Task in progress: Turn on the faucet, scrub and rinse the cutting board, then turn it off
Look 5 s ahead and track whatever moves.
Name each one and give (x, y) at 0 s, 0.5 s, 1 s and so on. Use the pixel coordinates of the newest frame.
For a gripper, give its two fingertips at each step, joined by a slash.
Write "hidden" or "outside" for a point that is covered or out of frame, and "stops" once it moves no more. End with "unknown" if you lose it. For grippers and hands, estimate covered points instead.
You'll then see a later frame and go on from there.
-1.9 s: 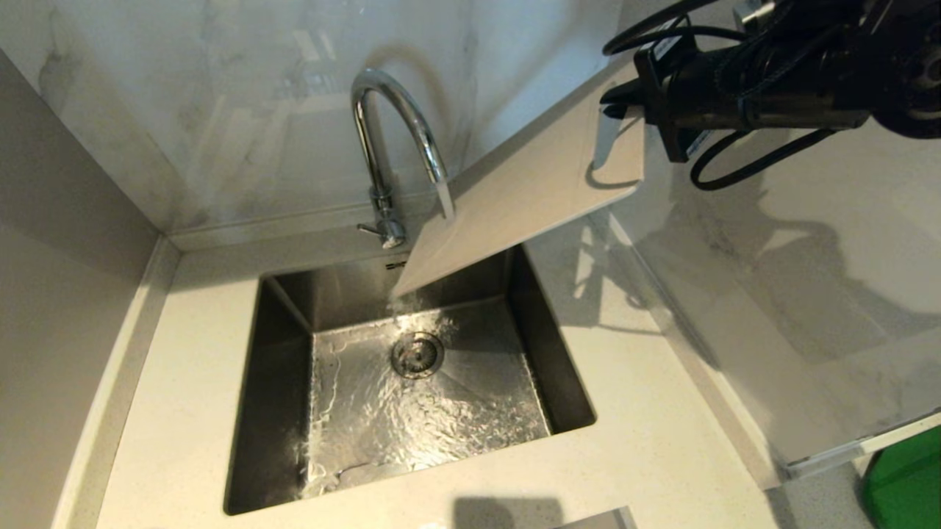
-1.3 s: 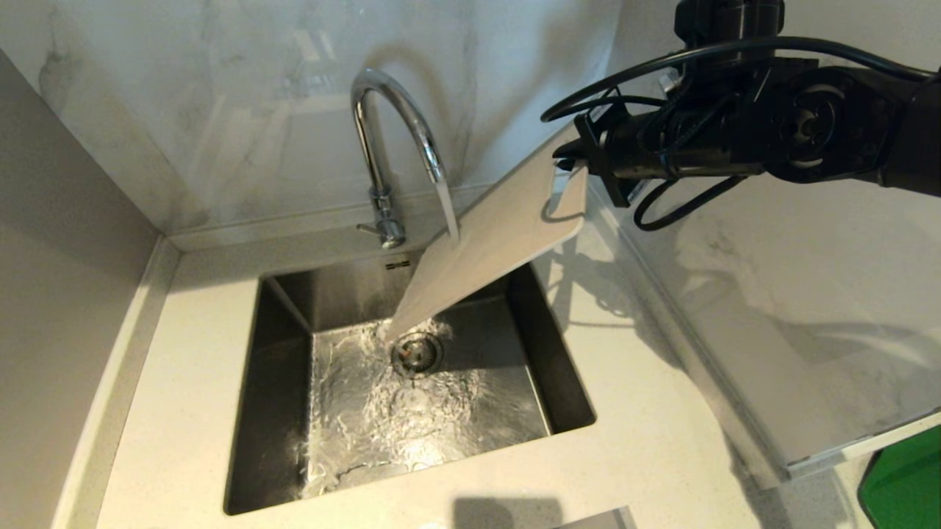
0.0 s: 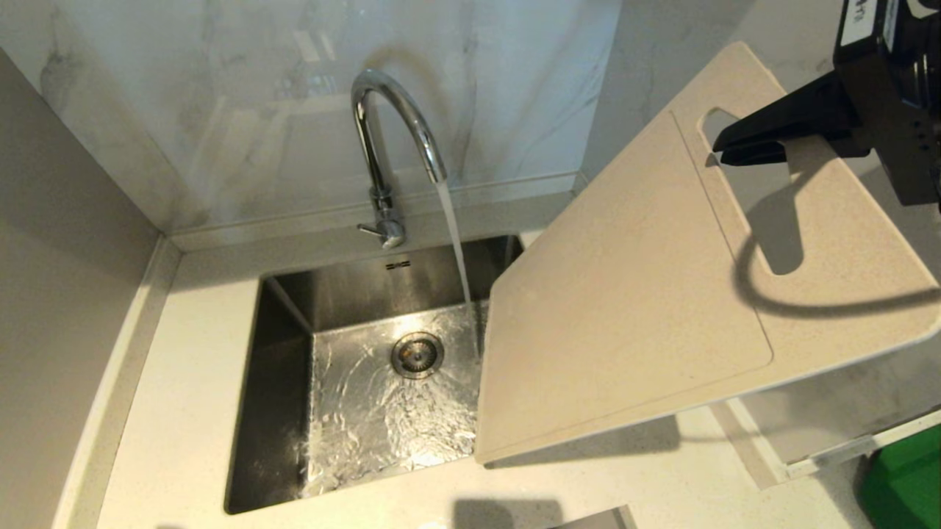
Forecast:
beige cutting board: (672, 284) (680, 280) (682, 277) (668, 284) (658, 283) (651, 282) (663, 278) (686, 270) stops
yellow and green sponge: hidden hidden (38, 213) (305, 94) (449, 175) (566, 243) (557, 281) (526, 358) (489, 374) (495, 300) (534, 259)
robot's left gripper: outside outside (43, 248)/(44, 248) (328, 140)/(328, 140) (503, 219)/(504, 219) (554, 283)/(556, 283) (551, 308)/(553, 309) (517, 389)/(518, 390) (472, 423)/(473, 423) (483, 318)/(484, 318) (529, 259)/(530, 259)
robot's right gripper: (717, 145)/(723, 152) (730, 136)/(736, 143) (727, 134)/(733, 142) (712, 148)/(717, 155) (692, 143)/(698, 150) (692, 141)/(697, 148) (700, 134)/(705, 141) (709, 121)/(714, 129) stops

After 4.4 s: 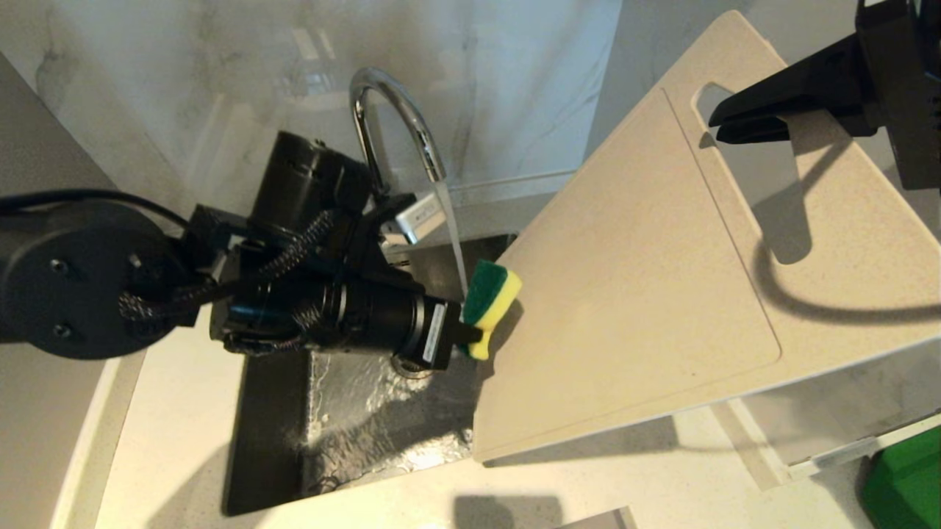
beige cutting board: (681, 270) (683, 274) (683, 277) (678, 274) (673, 273) (669, 278) (667, 286) (628, 265) (564, 224) (518, 207) (512, 214)
yellow and green sponge: (487, 309) (526, 267) (542, 252) (495, 309) (460, 345) (391, 302) (260, 222) (203, 192) (208, 190) (214, 191) (219, 193)
robot's left gripper: (478, 343)/(480, 344) (520, 250)/(521, 250) (534, 287)/(535, 288) (483, 336)/(484, 336) (445, 391)/(446, 391) (405, 341)/(406, 341) (248, 267)/(249, 268) (225, 239)/(226, 239) (231, 237)/(232, 237) (233, 239)/(234, 239) (242, 245)/(243, 245)
robot's right gripper: (714, 120)/(720, 129) (716, 122)/(722, 131) (705, 125)/(711, 134) (706, 120)/(712, 128) (706, 119)/(712, 128) (705, 126)/(711, 135) (704, 134)/(710, 143) (697, 148)/(704, 156) (643, 128)/(648, 136) (560, 107)/(564, 114) (546, 133)/(550, 139)

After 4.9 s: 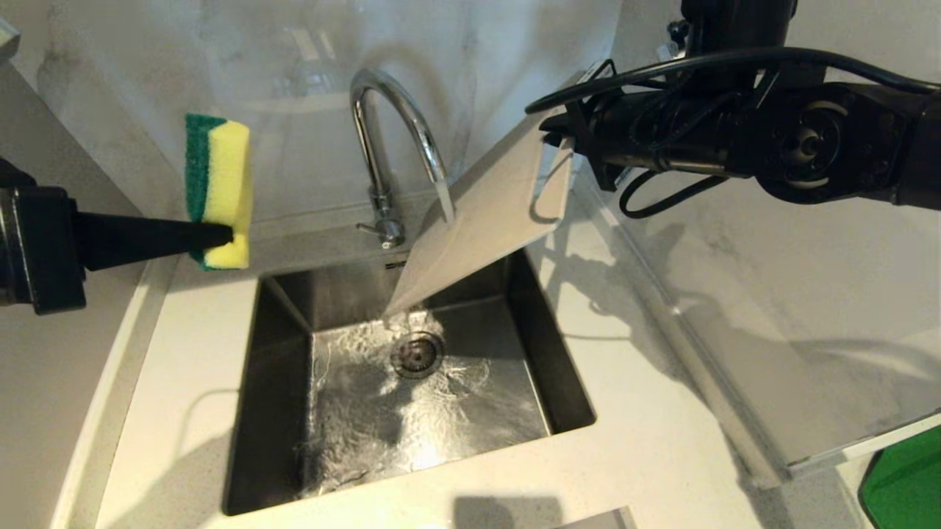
beige cutting board: (493, 207) (565, 234) (638, 261) (691, 294) (702, 339) (694, 382) (663, 423) (623, 458) (573, 484) (540, 489) (532, 476)
yellow and green sponge: (219, 193) (220, 193) (220, 193) (223, 194) (232, 199) (238, 203) (242, 207) stops
robot's left gripper: (239, 244)/(241, 244) (243, 243)/(244, 243) (244, 244)/(245, 244) (244, 243)/(245, 243) (252, 247)/(253, 247) (257, 253)/(258, 253) stops
robot's right gripper: (547, 129)/(551, 135) (564, 131)/(568, 137) (671, 89)/(676, 98) (736, 132)/(741, 142) (742, 178)/(748, 186) (731, 289)/(738, 293) (754, 332)/(762, 334) (761, 428)/(773, 427) (719, 459)/(731, 458) (677, 470)/(688, 469) (670, 456)/(682, 457)

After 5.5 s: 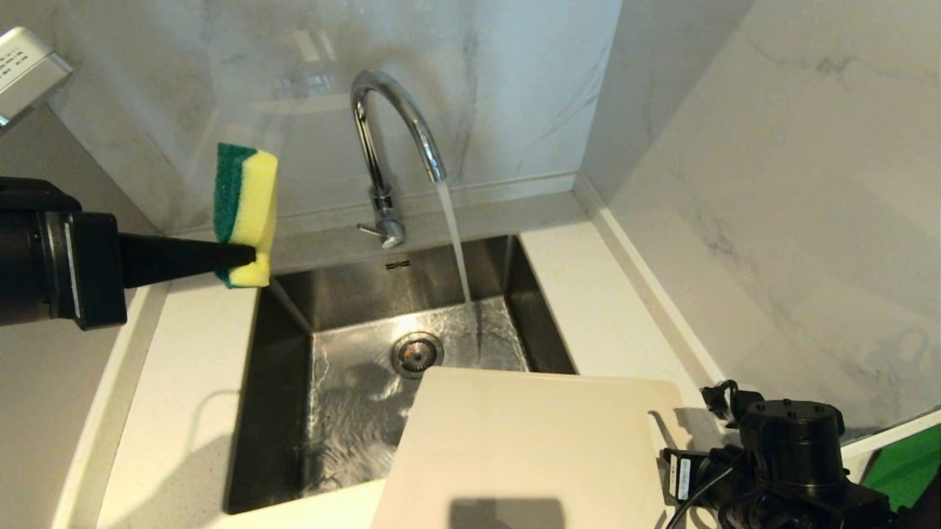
yellow and green sponge: (246, 216) (242, 216) (241, 215) (240, 214) (236, 216) (232, 219) (226, 215) (218, 209) (212, 210) (207, 208) (203, 207)
robot's left gripper: (261, 263)/(262, 264) (258, 263)/(259, 263) (257, 262)/(258, 263) (255, 262)/(257, 262) (254, 266)/(255, 266) (251, 267)/(252, 267) (243, 265)/(244, 266) (238, 258)/(239, 258) (229, 261)/(230, 261) stops
robot's right gripper: (669, 452)/(688, 453) (652, 447)/(706, 450) (643, 431)/(681, 432) (715, 396)/(718, 397) outside outside outside outside outside outside outside

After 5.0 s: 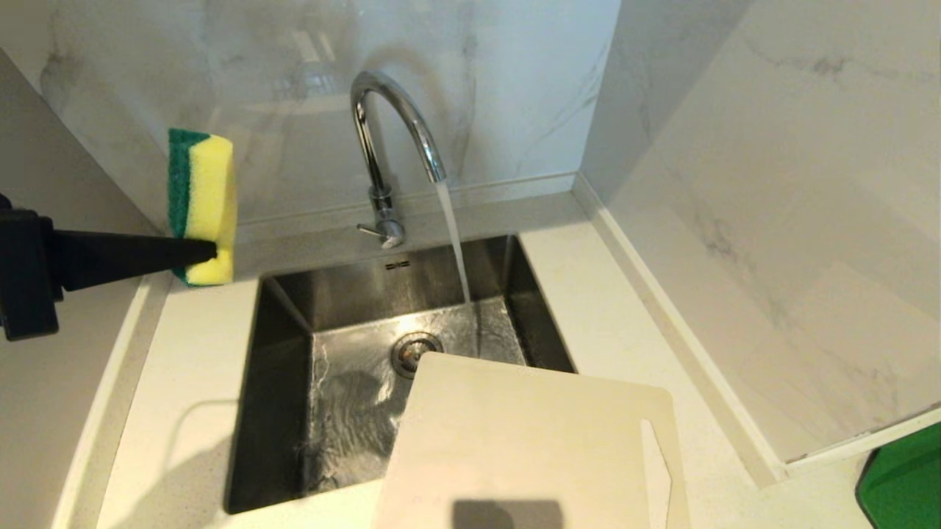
yellow and green sponge: (203, 207) (226, 218) (249, 229) (274, 238) (296, 251) (265, 303) (189, 340) (145, 366) (148, 377) stops
robot's left gripper: (224, 259)/(225, 259) (223, 271)/(224, 271) (244, 275)/(245, 276) (280, 280)/(281, 280) (308, 275)/(310, 275) (250, 347)/(252, 348) (177, 364)/(179, 364) (134, 391)/(136, 391) (132, 397)/(167, 387) (116, 388)/(178, 372) (100, 351)/(176, 346)

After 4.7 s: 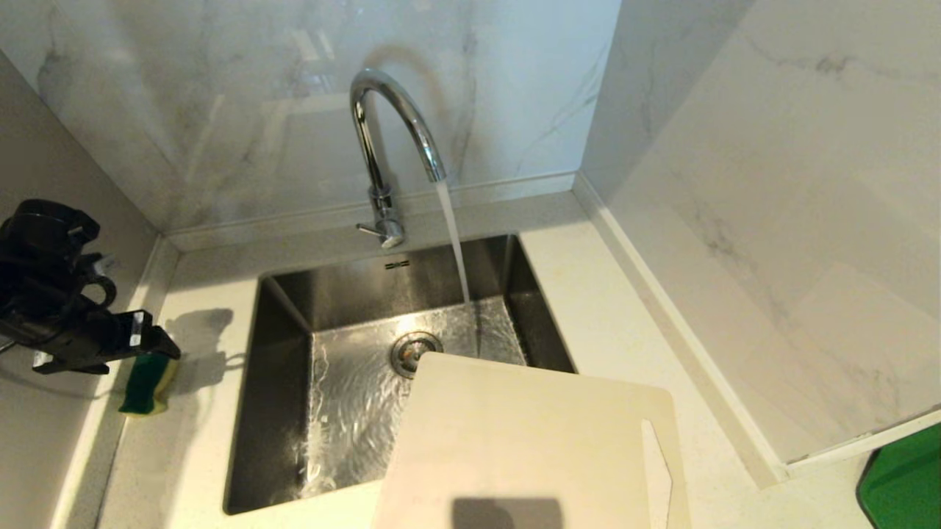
robot's left gripper: (112, 375)/(179, 360) (123, 332)/(196, 331) (250, 277)/(283, 276) (324, 281)/(324, 281) (358, 265)/(359, 265) (355, 251)/(356, 251) (358, 240)/(359, 240) (360, 222)/(361, 222) (353, 217)/(354, 217) (342, 207)/(343, 207) (337, 239)/(338, 239)

